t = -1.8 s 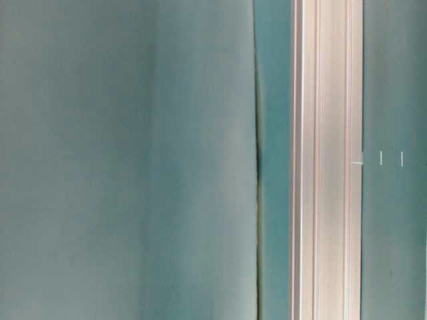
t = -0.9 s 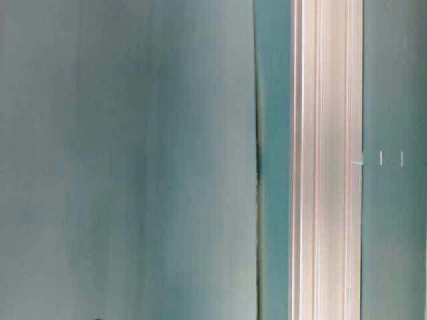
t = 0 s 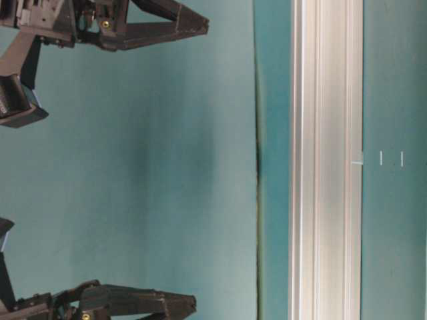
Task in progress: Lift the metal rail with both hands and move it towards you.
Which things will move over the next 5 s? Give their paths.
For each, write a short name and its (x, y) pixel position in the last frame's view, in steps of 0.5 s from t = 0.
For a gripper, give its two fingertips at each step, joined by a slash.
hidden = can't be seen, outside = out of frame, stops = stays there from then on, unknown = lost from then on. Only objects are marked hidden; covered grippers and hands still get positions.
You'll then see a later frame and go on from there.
silver metal rail: (326, 161) (326, 161) (326, 161) (326, 161) (326, 161) (326, 161) (326, 161) (326, 161) (326, 161) (288, 159) (208, 158)
left gripper: (195, 306)/(194, 301) (203, 305)/(201, 298) (226, 309)/(204, 284) (271, 316)/(245, 295) (313, 314)/(282, 293) (354, 309)/(319, 289) (357, 310)/(326, 293) (360, 310)/(333, 298) (362, 310)/(340, 302) (315, 311)/(294, 302) (237, 315)/(217, 309)
right gripper: (209, 24)/(207, 29) (214, 21)/(212, 26) (248, 2)/(226, 27) (272, 3)/(246, 28) (309, 7)/(279, 32) (349, 13)/(315, 38) (352, 15)/(322, 35) (354, 16)/(329, 31) (357, 17)/(336, 28) (318, 11)/(299, 23) (238, 4)/(220, 16)

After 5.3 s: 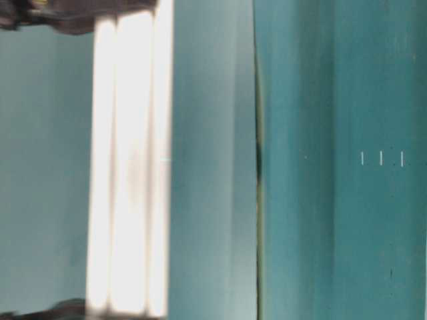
silver metal rail: (131, 159) (12, 153) (8, 153) (4, 153) (88, 157) (195, 162) (302, 166) (350, 164) (370, 163) (377, 161) (378, 161)
left gripper: (167, 319)/(147, 318) outside outside outside outside outside (354, 319)/(330, 319) (382, 319)/(358, 318) (402, 319)/(378, 319) (410, 319)/(385, 319) (410, 319)/(385, 319)
right gripper: (159, 0)/(141, 10) outside outside outside outside outside (355, 1)/(332, 15) (381, 0)/(358, 11) (400, 0)/(377, 7) (407, 0)/(384, 5) (408, 0)/(384, 6)

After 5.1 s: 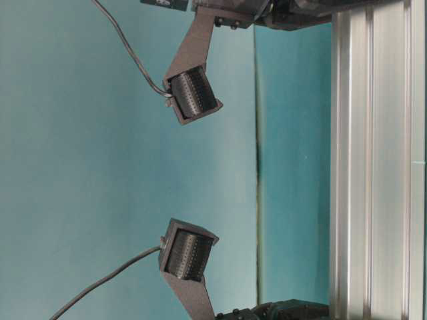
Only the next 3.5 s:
left gripper: (410, 319)/(385, 319) (409, 319)/(384, 319) (409, 319)/(384, 319) (414, 316)/(377, 307) (412, 314)/(364, 295) (323, 308)/(288, 285) (197, 312)/(181, 296) (107, 319)/(101, 317)
right gripper: (408, 0)/(384, 6) (408, 0)/(384, 6) (408, 0)/(384, 7) (420, 2)/(382, 17) (426, 7)/(377, 27) (355, 30)/(320, 45) (236, 43)/(220, 52) (145, 43)/(139, 48)

